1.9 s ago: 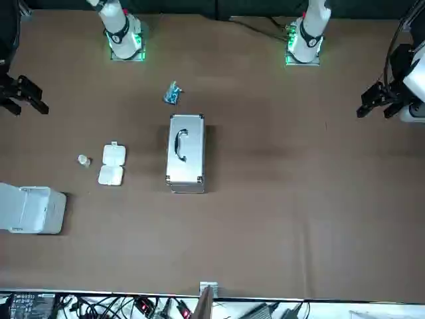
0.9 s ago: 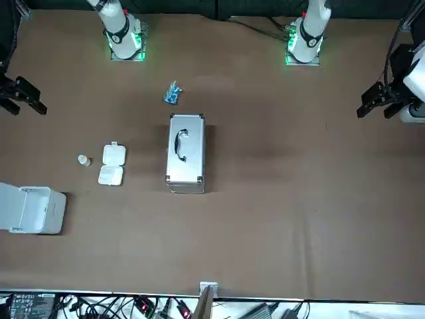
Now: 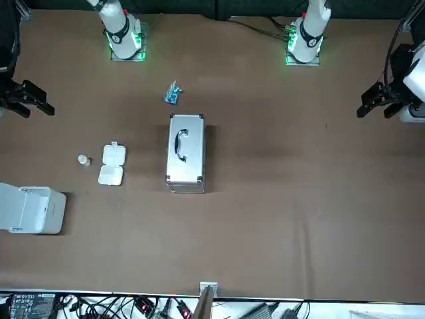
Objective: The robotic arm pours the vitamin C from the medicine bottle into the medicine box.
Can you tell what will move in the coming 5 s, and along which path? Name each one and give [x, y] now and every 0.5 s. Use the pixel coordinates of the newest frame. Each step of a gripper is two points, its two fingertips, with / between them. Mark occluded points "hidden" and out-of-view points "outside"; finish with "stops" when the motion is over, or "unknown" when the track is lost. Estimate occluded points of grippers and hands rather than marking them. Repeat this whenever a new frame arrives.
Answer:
left gripper: [28, 116]/[53, 113] [30, 125]/[51, 118] [35, 136]/[54, 125] [41, 144]/[58, 128] [45, 147]/[61, 129] [52, 152]/[65, 132] [58, 160]/[71, 140] [64, 164]/[78, 144] [71, 165]/[83, 146] [76, 167]/[87, 149] [77, 169]/[89, 152]

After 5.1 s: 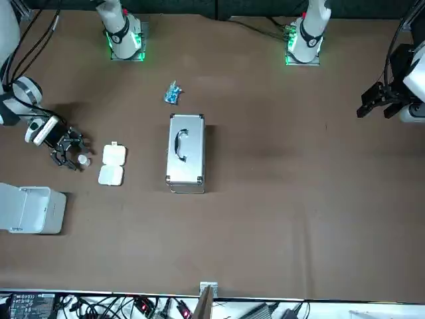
left gripper: [78, 169]/[90, 152] [79, 171]/[91, 154] [80, 173]/[92, 156] [82, 173]/[93, 157] [85, 171]/[95, 156] [85, 171]/[95, 156] [83, 172]/[94, 158] [84, 171]/[93, 159] stops

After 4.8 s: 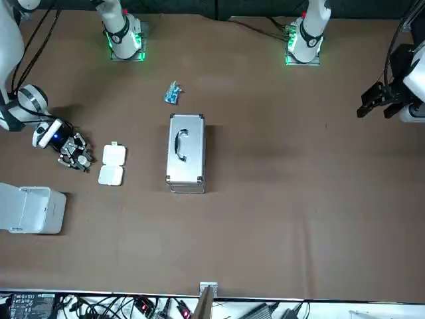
small white medicine bottle: [84, 161] [81, 163] [79, 169] [81, 173] [82, 176] [79, 176] [78, 176] [77, 178] [80, 178] [84, 176] [88, 174]
left gripper: [86, 170]/[92, 161] [82, 173]/[89, 164] [80, 179]/[87, 169] [82, 182]/[89, 172] [84, 186]/[90, 175] [81, 185]/[88, 174] [79, 185]/[87, 174] [78, 187]/[87, 175] [80, 187]/[89, 175] [84, 185]/[92, 173] [87, 184]/[94, 171]

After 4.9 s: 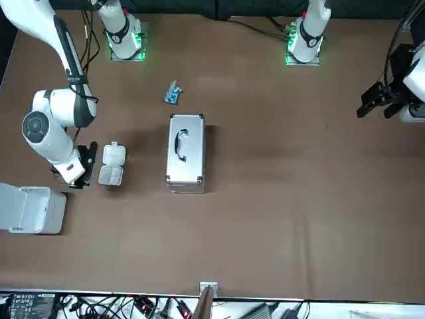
small white medicine bottle: [87, 175] [91, 173] [94, 171] [97, 169] [100, 167] [102, 165] [103, 163] stops
left gripper: [86, 184]/[94, 171] [90, 182]/[97, 169] [93, 179]/[100, 167] [97, 177]/[103, 164] [99, 176]/[105, 162] [101, 174]/[106, 160] [101, 172]/[107, 158] stops

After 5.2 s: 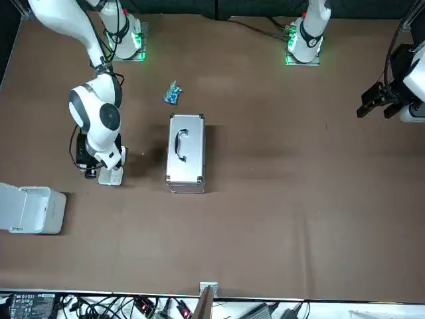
small white medicine bottle: [104, 161] [101, 160] [95, 159] [89, 161] [81, 164] [73, 166] [71, 167] [75, 165] [78, 164] [81, 163] [83, 162]
left gripper: [102, 169]/[108, 156] [98, 168]/[106, 155] [93, 167]/[100, 154] [88, 169]/[94, 156] [82, 174]/[90, 161] [74, 176]/[82, 163] [72, 177]/[81, 165] [76, 175]/[85, 164] [79, 174]/[87, 163] [82, 172]/[90, 163] [84, 172]/[91, 162]

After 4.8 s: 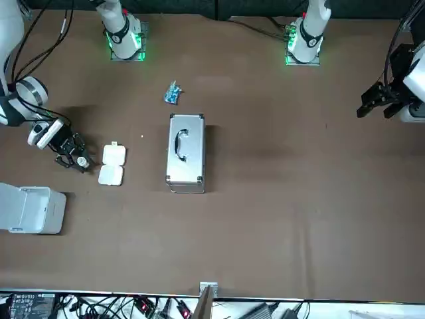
left gripper: [84, 171]/[91, 162] [84, 172]/[91, 163] [86, 172]/[92, 162] [88, 171]/[93, 162] [87, 172]/[94, 161] [84, 173]/[94, 158] [79, 173]/[92, 156] [74, 171]/[88, 154] [72, 167]/[85, 150] [68, 163]/[81, 146] [63, 160]/[76, 142]

